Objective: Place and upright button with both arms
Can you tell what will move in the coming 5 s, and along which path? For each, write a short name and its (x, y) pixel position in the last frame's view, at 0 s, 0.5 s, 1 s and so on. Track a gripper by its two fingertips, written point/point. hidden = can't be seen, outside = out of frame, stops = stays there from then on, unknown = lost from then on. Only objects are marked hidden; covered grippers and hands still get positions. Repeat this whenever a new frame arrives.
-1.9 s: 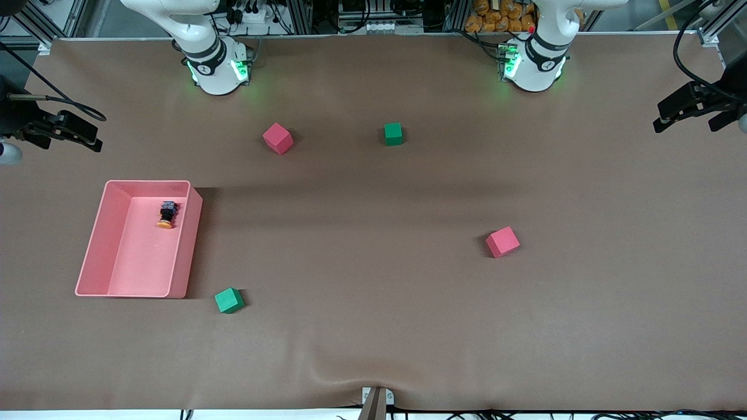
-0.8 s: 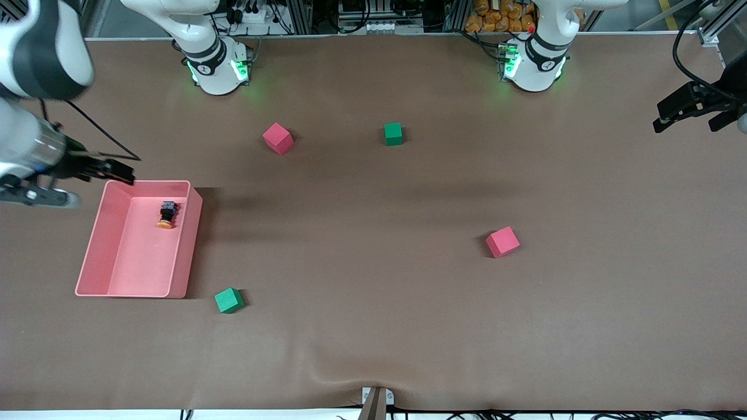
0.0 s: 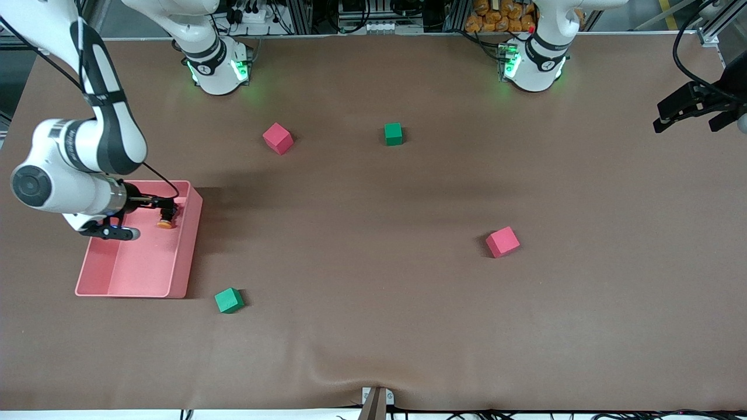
robot's right gripper: (139, 200)/(170, 204) (149, 212)/(178, 212) (142, 214)/(170, 214) (144, 210)/(172, 210) (145, 210)/(173, 210) (146, 209)/(174, 209) (150, 208)/(178, 207) (158, 206)/(180, 205) (165, 204)/(183, 203) (169, 203)/(180, 203) (161, 207)/(173, 207)

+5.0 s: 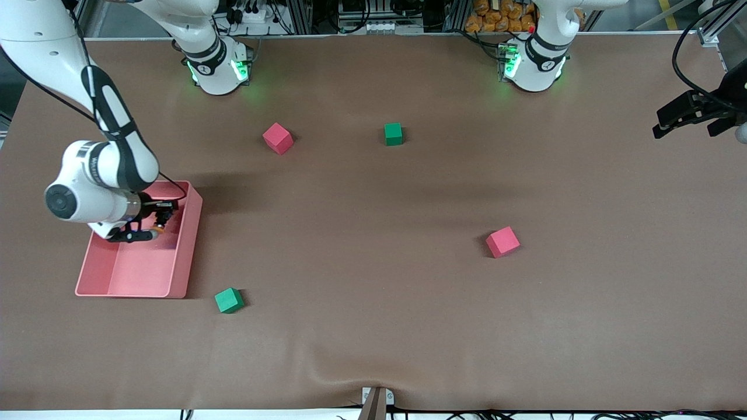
black push button with orange cap: (161, 220) (148, 233) (228, 232) (308, 231) (386, 221) (406, 224) (406, 225) (406, 225) (406, 225) (406, 225) hidden
robot's left gripper: (657, 135)/(708, 132) (658, 135)/(708, 132) (658, 135)/(709, 132) (658, 135)/(709, 132) (658, 135)/(709, 132) (658, 135)/(709, 132) (658, 135)/(709, 132) (636, 152)/(684, 150) (602, 178)/(647, 178) (541, 191)/(582, 197) (477, 209)/(514, 220)
robot's right gripper: (162, 207)/(174, 206) (144, 222)/(157, 219) (182, 236)/(196, 229) (297, 226)/(311, 220) (377, 215)/(390, 213) (403, 215)/(418, 215) (380, 223)/(411, 226) (335, 228)/(369, 229) (239, 242)/(273, 229) (170, 246)/(204, 233) (149, 255)/(183, 244)

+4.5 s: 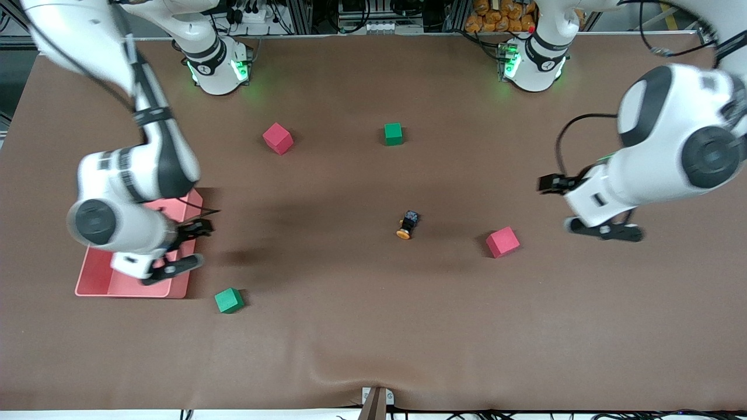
black push button with orange cap: (406, 225) hidden hidden hidden hidden hidden hidden hidden hidden (373, 212) (372, 207)
robot's left gripper: (544, 191)/(585, 197) (478, 209)/(515, 220) (423, 219)/(457, 229) (402, 223)/(434, 232) (393, 224)/(422, 233) (394, 225)/(422, 233) (397, 226)/(416, 232) (400, 230)/(410, 233) (382, 228)/(393, 230) (373, 224)/(384, 222) (363, 216)/(373, 210)
robot's right gripper: (172, 246)/(206, 233) (149, 255)/(183, 243) (149, 266)/(183, 254) (149, 277)/(183, 264) (146, 270)/(179, 258) (145, 247)/(177, 235) (139, 205)/(175, 194) (97, 185)/(137, 176) (39, 157)/(86, 150) (24, 135)/(72, 130) (18, 131)/(67, 132)

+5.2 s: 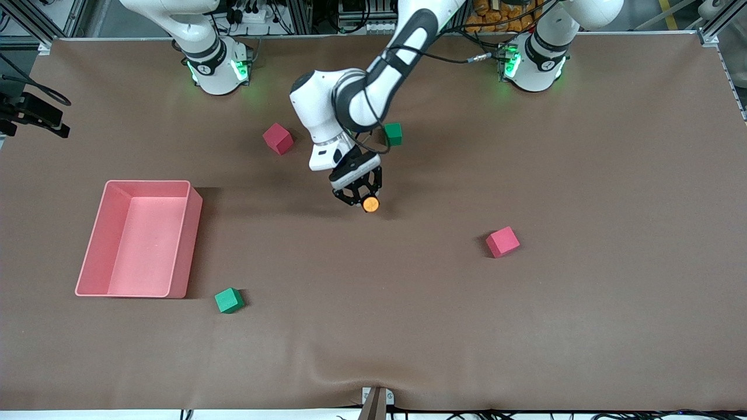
black push button with orange cap: (370, 203) (378, 202) stops
robot's left gripper: (367, 210)/(377, 204) (379, 211)/(388, 204) (385, 208)/(393, 201) (386, 208)/(393, 201) (385, 210)/(396, 199) (379, 212)/(398, 193) (359, 200)/(384, 182) (361, 196)/(390, 183) (396, 214)/(434, 203) (467, 236)/(509, 226) (506, 242)/(549, 233)

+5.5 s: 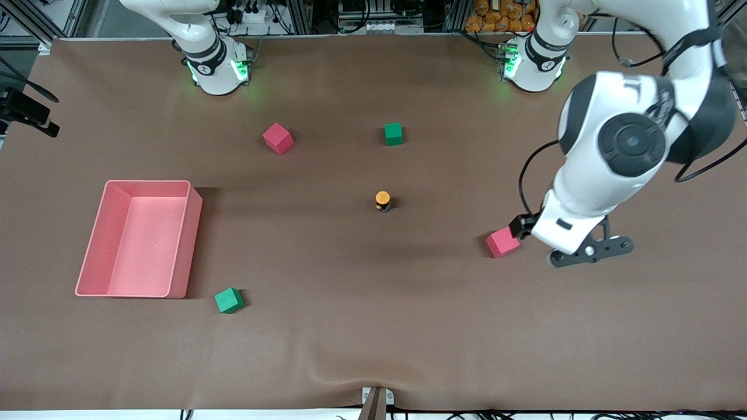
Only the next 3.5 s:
robot's left gripper: (523, 235)/(567, 225) (576, 185)/(623, 172) (607, 182)/(653, 171) (620, 144)/(668, 134) (623, 109)/(672, 99) (621, 113)/(670, 107) (641, 119)/(690, 113) (649, 121)/(698, 116)
robot's right gripper: (8, 131)/(56, 133) (7, 131)/(56, 133) (7, 131)/(55, 133) (7, 131)/(55, 133) (7, 131)/(55, 133) (9, 131)/(57, 133) (11, 132)/(59, 134) (22, 157)/(69, 159)

